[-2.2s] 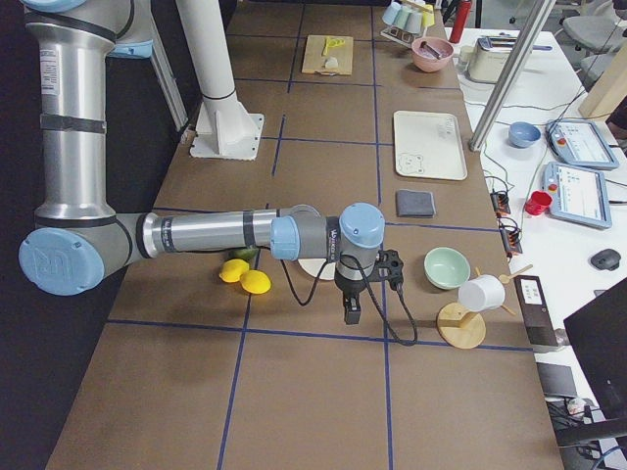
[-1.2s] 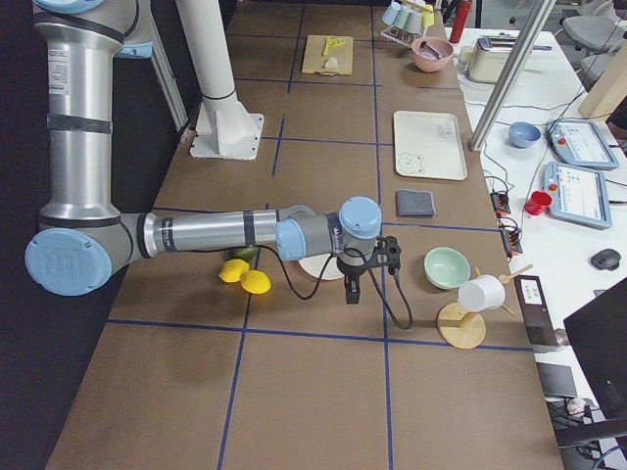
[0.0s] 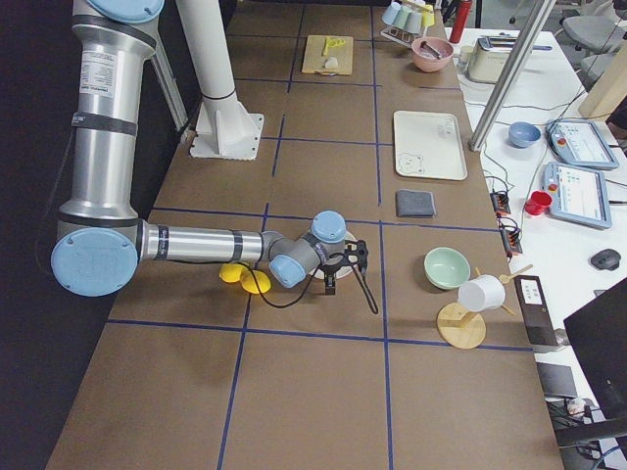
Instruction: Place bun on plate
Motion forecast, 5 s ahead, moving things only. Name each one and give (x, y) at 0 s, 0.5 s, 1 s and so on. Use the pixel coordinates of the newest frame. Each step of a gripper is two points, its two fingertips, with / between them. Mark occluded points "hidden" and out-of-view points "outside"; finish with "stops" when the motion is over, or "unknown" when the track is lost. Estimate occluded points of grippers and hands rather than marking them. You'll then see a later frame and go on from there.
round cream plate: (326, 256) (333, 240) (340, 224) (344, 204) (342, 170) (340, 137) (337, 131) stops
robot's right gripper: (330, 266)/(331, 290) (329, 272)/(330, 283) (334, 267)/(334, 269) (356, 216)/(356, 217) (355, 157)/(355, 158) (340, 144)/(340, 145) (334, 148)/(333, 149) (337, 146)/(336, 155) (361, 144)/(357, 164) (372, 175)/(376, 197) (360, 236)/(370, 262)

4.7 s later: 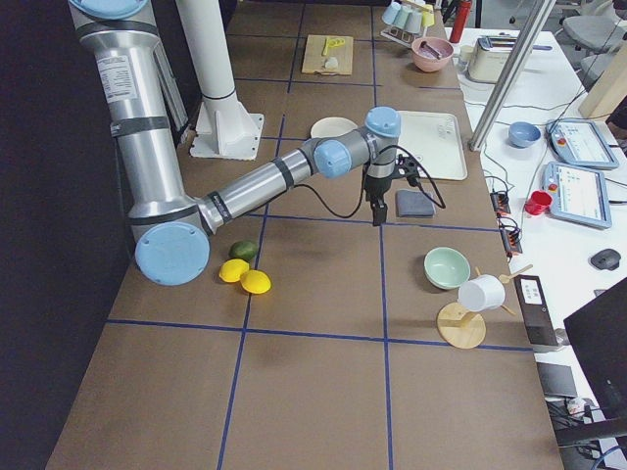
robot's left gripper: outside outside outside outside (358, 7)/(354, 14) (346, 28)/(345, 37) (335, 44)/(334, 53) (331, 54)/(329, 63) (333, 59)/(332, 69) (334, 65)/(333, 69) (336, 65)/(335, 68)
robot's right gripper: (370, 200)/(377, 223) (348, 256)/(358, 285) (323, 286)/(327, 319) (321, 288)/(325, 322) stops

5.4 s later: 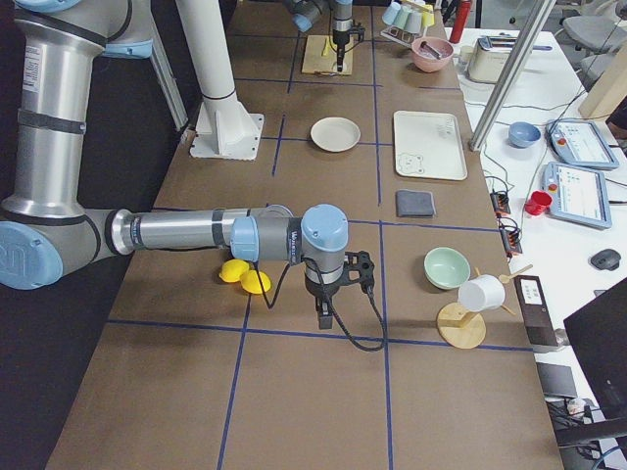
small white bun: (339, 67) (335, 90) (331, 114) (328, 132) stops
robot's left gripper: (344, 70)/(343, 74) (349, 88)/(349, 92) (340, 121)/(340, 126) (328, 133)/(328, 139) (333, 123)/(333, 135) (347, 83)/(344, 96) (362, 27)/(355, 37) outside/(349, 4) outside/(343, 0) stops

